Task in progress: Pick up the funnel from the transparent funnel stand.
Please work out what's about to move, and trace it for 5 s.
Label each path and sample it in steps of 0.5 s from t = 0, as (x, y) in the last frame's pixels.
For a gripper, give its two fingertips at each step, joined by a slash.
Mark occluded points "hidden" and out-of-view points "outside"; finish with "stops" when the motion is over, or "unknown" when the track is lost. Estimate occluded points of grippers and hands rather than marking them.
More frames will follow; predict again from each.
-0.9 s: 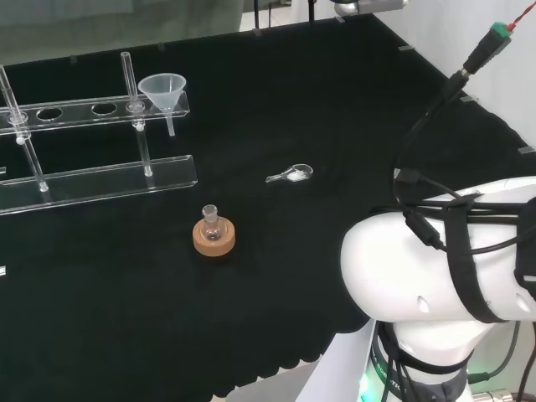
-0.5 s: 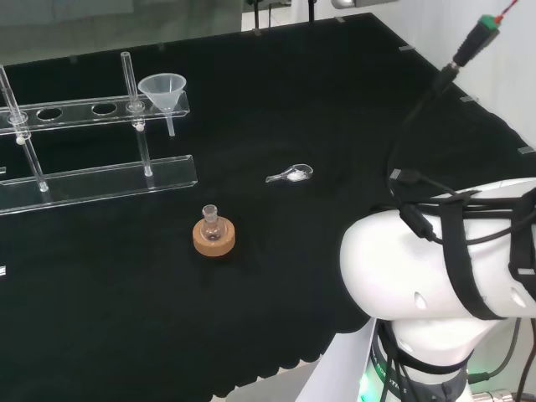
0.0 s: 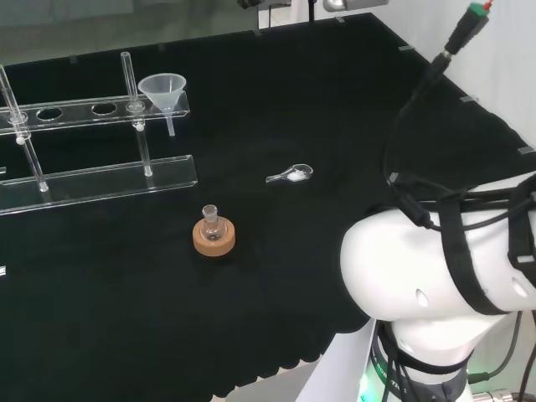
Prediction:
robot gripper: (243, 5)/(241, 0) (223, 8)/(221, 0) (198, 21)/(197, 0) (176, 36)/(175, 2) (165, 56)/(164, 12) (153, 75)/(152, 21) (144, 93)/(143, 31) (146, 100)/(144, 40) (147, 107)/(145, 50) (149, 112)/(147, 59) (156, 114)/(152, 65)

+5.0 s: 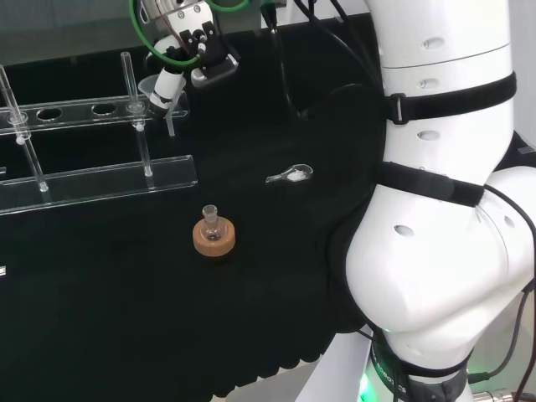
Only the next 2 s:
translucent plastic funnel: (164, 95) (164, 99) (162, 93) (159, 86) (153, 60)
robot gripper: (156, 114)/(152, 65) (161, 117)/(157, 82) (159, 110)/(155, 76) (157, 103)/(154, 70) (150, 80)/(149, 47)

